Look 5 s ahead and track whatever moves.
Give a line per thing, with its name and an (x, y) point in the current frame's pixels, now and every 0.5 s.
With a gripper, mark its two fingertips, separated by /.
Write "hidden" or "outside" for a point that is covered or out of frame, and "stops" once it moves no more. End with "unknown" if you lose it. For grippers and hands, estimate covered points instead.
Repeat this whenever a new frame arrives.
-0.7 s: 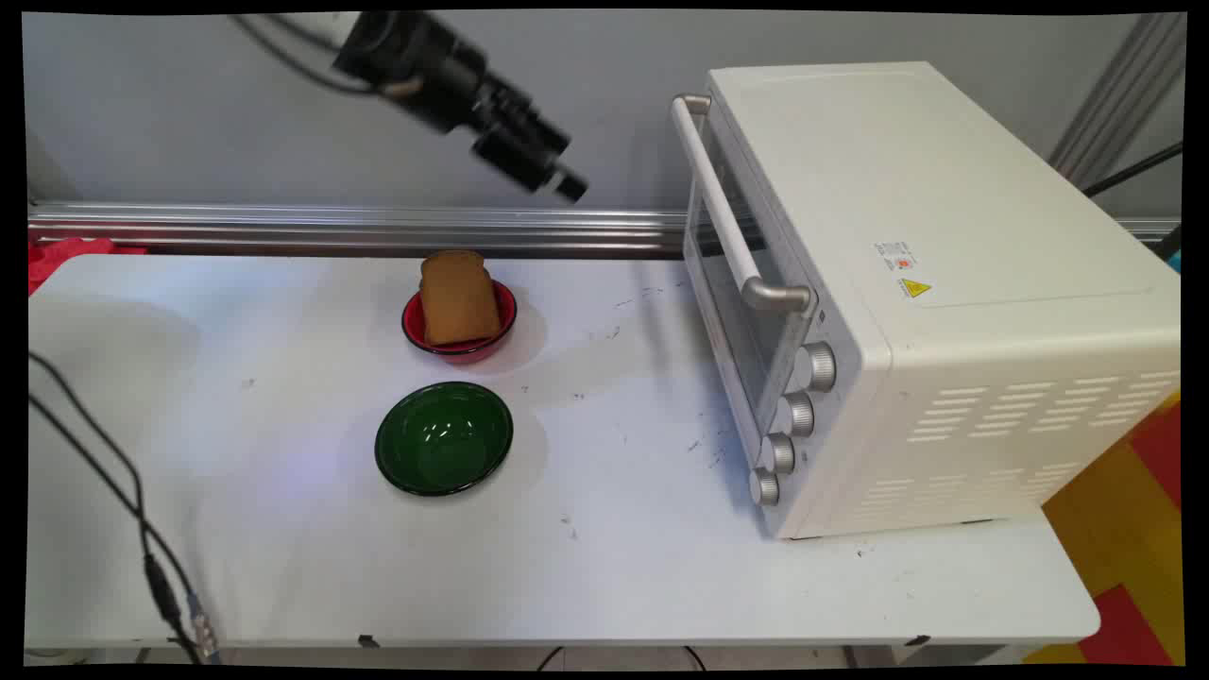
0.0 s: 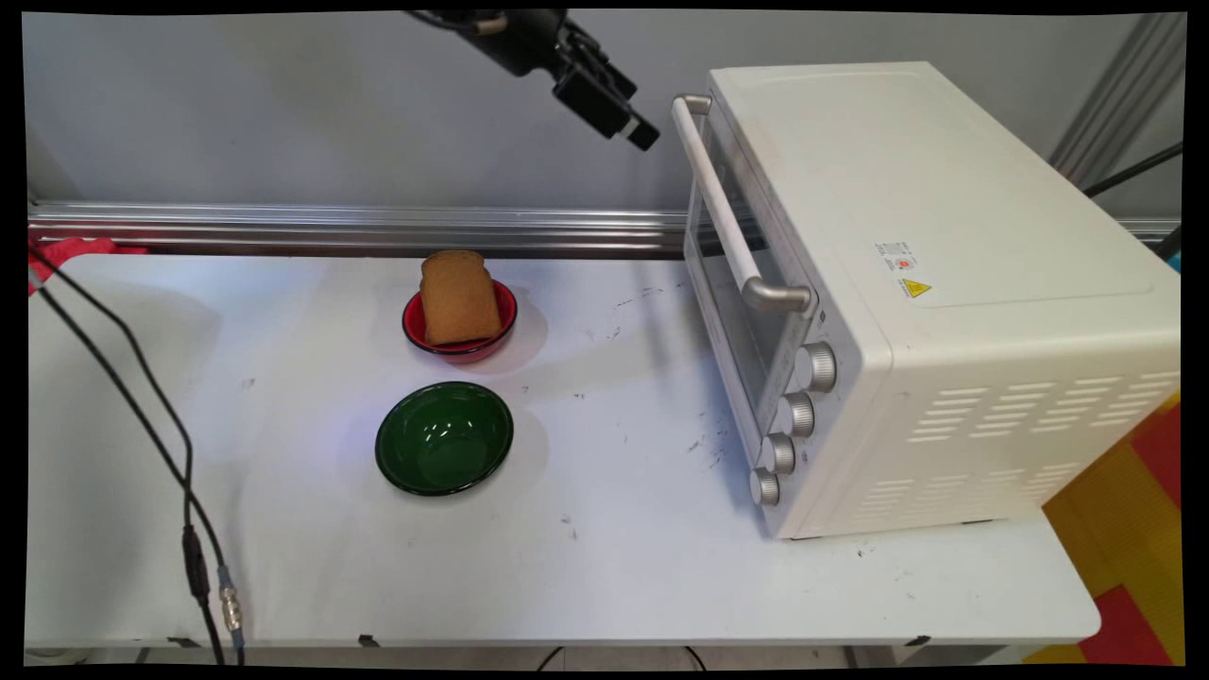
toaster oven glass door with handle: (739, 263) (739, 263) (739, 263) (739, 263) (739, 263) (736, 263) (733, 264) (710, 270) (682, 280) (659, 291) (642, 301)
black robot gripper: (650, 142)/(642, 134) (665, 137)/(658, 131) (677, 137)/(669, 131) (688, 139)/(680, 133) (722, 157)/(712, 149) (730, 175)/(720, 167) (733, 193)/(723, 183) (690, 204)/(681, 195) (635, 225)/(629, 213) (605, 265)/(600, 251) (582, 292)/(577, 277)

